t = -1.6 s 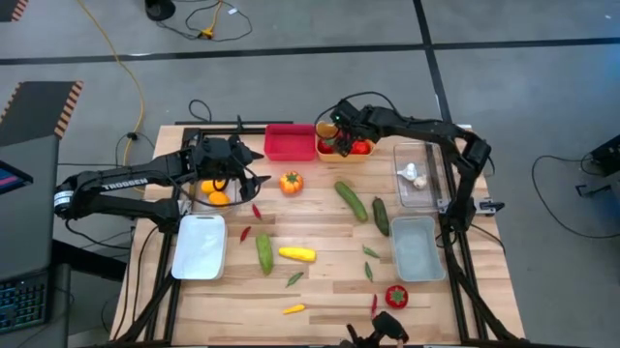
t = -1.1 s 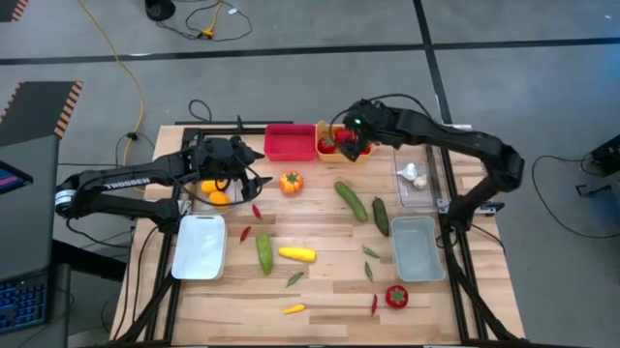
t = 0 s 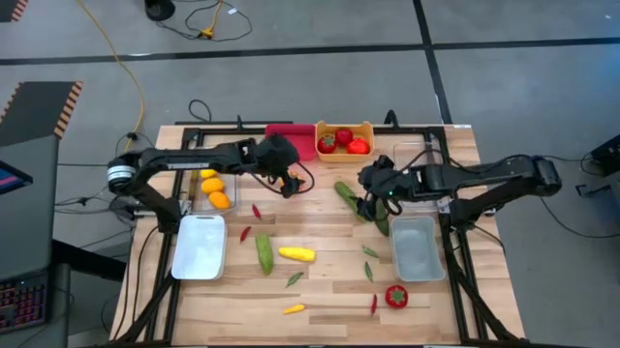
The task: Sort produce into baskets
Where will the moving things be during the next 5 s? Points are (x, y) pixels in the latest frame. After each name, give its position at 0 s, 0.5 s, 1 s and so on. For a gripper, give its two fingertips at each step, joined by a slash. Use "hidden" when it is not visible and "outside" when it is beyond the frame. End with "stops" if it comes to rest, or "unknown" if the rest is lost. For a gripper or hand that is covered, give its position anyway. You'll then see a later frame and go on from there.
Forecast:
orange-red tomato: (291, 183) (291, 183) (291, 183) (291, 183) (306, 172) (325, 159) (333, 144) (330, 135) (331, 138) stops
robot's left gripper: (295, 160)/(304, 181) (290, 166)/(300, 186) (288, 166)/(297, 186) (286, 173)/(295, 192) (288, 177)/(294, 193) (316, 163)/(322, 179) (326, 133)/(335, 150) (325, 129)/(334, 145) (326, 131)/(335, 147) (325, 131)/(335, 149) (321, 134)/(330, 153)
robot's right gripper: (348, 197)/(358, 175) (348, 208)/(356, 185) stops

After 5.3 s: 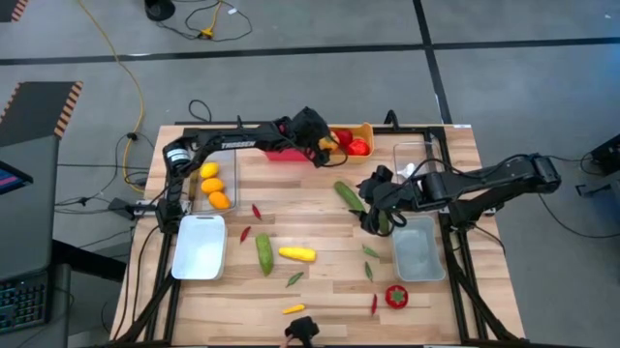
red tomato with green stem: (396, 297) (396, 297) (396, 297) (396, 297) (396, 297) (396, 297) (396, 297) (396, 297) (396, 297) (372, 267) (350, 227)
robot's left gripper: (321, 130)/(330, 149) (311, 130)/(319, 150) (293, 135)/(301, 158) (286, 152)/(295, 173) (291, 156)/(298, 179) stops
robot's right gripper: (349, 211)/(357, 187) (359, 243)/(359, 218) (369, 270)/(373, 249) (377, 280)/(394, 273) (387, 309)/(412, 308) (385, 309)/(409, 309) (386, 303)/(410, 303) (387, 302)/(410, 301) (387, 304)/(407, 303) (363, 300)/(379, 300) (346, 237)/(357, 230)

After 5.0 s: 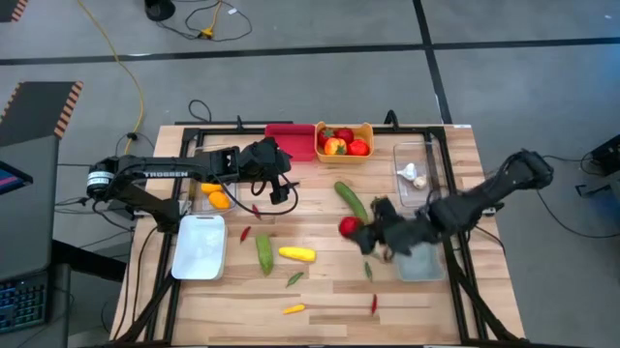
red tomato with green stem: (350, 227) (351, 159) hidden hidden hidden hidden (363, 145) stops
robot's left gripper: (292, 158)/(298, 182) (292, 159)/(297, 182) (291, 159)/(297, 183) (291, 159)/(297, 183) (292, 159)/(297, 183) (285, 181)/(282, 206) (275, 219)/(265, 242) (270, 236)/(258, 258) (271, 240)/(258, 261) (273, 241)/(260, 261) (274, 245)/(262, 261)
robot's right gripper: (346, 237)/(357, 230) (343, 167)/(358, 157) (351, 150)/(368, 141) (355, 148)/(372, 141) (353, 149)/(373, 141) (353, 149)/(373, 141) (352, 143)/(372, 134) (344, 159)/(362, 146) (338, 190)/(352, 171) (337, 209)/(348, 187) (335, 213)/(346, 191)

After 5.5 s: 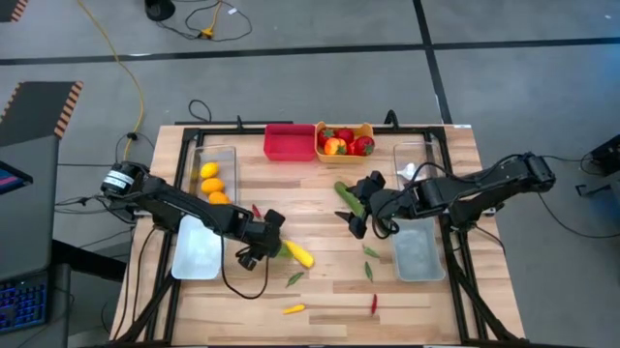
light green cucumber: (276, 247) (292, 207) (291, 148) (288, 135) (287, 135) (288, 141) stops
long green cucumber: (352, 201) (352, 201) (352, 201) (352, 201) (352, 201) (352, 201) (352, 201) (352, 201) (351, 202) (341, 203) (322, 181)
robot's left gripper: (279, 241)/(273, 251) (294, 200)/(288, 210) (293, 145)/(291, 156) (289, 126)/(289, 137) (286, 120)/(286, 137) (284, 121)/(285, 140) (264, 140)/(268, 159) (265, 168)/(265, 187) (269, 180)/(268, 200) (272, 185)/(269, 206) (261, 182)/(260, 203)
robot's right gripper: (335, 213)/(346, 191) (335, 213)/(346, 191) (335, 213)/(346, 191) (335, 213)/(346, 191) (335, 212)/(346, 190) (334, 196)/(348, 177) (330, 198)/(345, 181) (336, 197)/(351, 182) (342, 205)/(354, 193) (338, 207)/(345, 199) (305, 189)/(311, 181)

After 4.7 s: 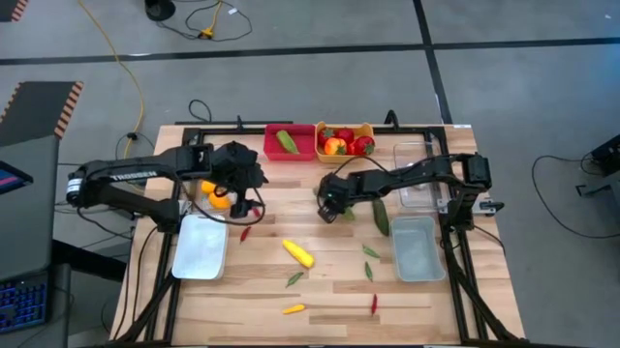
long green cucumber: (334, 203) (314, 166) (300, 136) (296, 125) (295, 130) (293, 139) stops
yellow corn cob: (298, 253) (298, 253) (298, 253) (298, 253) (298, 253) (298, 253) (298, 253) (298, 253) (296, 252) (295, 251) (279, 245)
robot's left gripper: (268, 183)/(265, 204) (256, 183)/(257, 203) (259, 181)/(261, 201) (261, 182)/(263, 202) (261, 182)/(263, 203) (266, 186)/(266, 208) (289, 217)/(284, 238) (295, 239)/(289, 258) (296, 244)/(290, 260) (295, 247)/(292, 255) (278, 240)/(276, 248)
robot's right gripper: (327, 205)/(333, 198) (295, 170)/(301, 162) (292, 131)/(299, 124) (286, 125)/(293, 118) (285, 125)/(294, 117) (288, 130)/(296, 120) (304, 171)/(309, 156) (307, 214)/(309, 198) (308, 229)/(309, 213) (328, 223)/(332, 208) (335, 221)/(339, 205)

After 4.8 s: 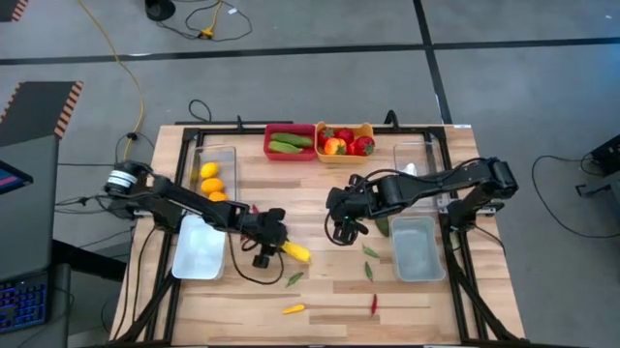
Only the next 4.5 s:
yellow corn cob: (294, 250) (258, 236) (223, 244) (211, 248) (211, 247) (213, 246) (213, 243) (210, 237) stops
robot's left gripper: (289, 244)/(287, 252) (252, 233)/(251, 241) (212, 244)/(212, 250) (198, 250)/(200, 255) (200, 249)/(202, 254) (212, 251)/(212, 257) (198, 234)/(197, 241) (191, 227)/(190, 238) (192, 228)/(191, 241) (249, 225)/(249, 237)

